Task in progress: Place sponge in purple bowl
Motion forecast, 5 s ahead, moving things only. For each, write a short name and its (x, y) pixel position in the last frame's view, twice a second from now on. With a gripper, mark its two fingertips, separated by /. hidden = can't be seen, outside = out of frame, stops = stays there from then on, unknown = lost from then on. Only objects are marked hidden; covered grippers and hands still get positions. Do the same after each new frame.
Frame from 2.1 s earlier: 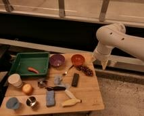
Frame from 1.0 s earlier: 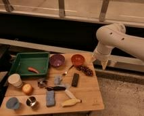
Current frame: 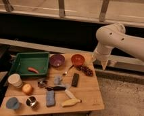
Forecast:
robot's right gripper: (92, 62)/(106, 68) (80, 66)/(94, 70) (65, 71)/(79, 73) (64, 71)/(79, 73) (59, 80)/(73, 81) (54, 85)/(68, 86) (53, 86)/(67, 86) (50, 87)/(63, 87) (46, 90)/(60, 89) (46, 92)/(59, 92) (50, 93)/(56, 93)

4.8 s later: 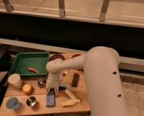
blue sponge: (51, 98) (51, 94) (53, 84) (55, 74) (57, 67) (57, 65) (55, 56) (54, 51) (58, 52) (58, 52) (56, 51)
robot's right gripper: (48, 93)/(58, 93) (53, 93)/(54, 93) (53, 88)/(54, 88) (56, 72)/(57, 72) (59, 62)/(61, 62) (61, 61)/(62, 61) (57, 51)/(58, 51) (58, 46)/(59, 46) (61, 47)/(62, 48) (62, 47)/(63, 48) (61, 47)/(62, 47)

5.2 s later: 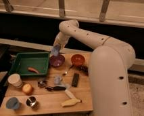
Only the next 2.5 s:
blue sponge: (56, 50) (54, 50) (55, 51) (55, 53) (57, 56) (58, 60)
robot's right gripper: (60, 46)/(61, 46) (58, 45)/(59, 46) (58, 46)/(61, 47) (54, 47)/(64, 51) (56, 48)/(65, 52) (56, 49)/(65, 54)

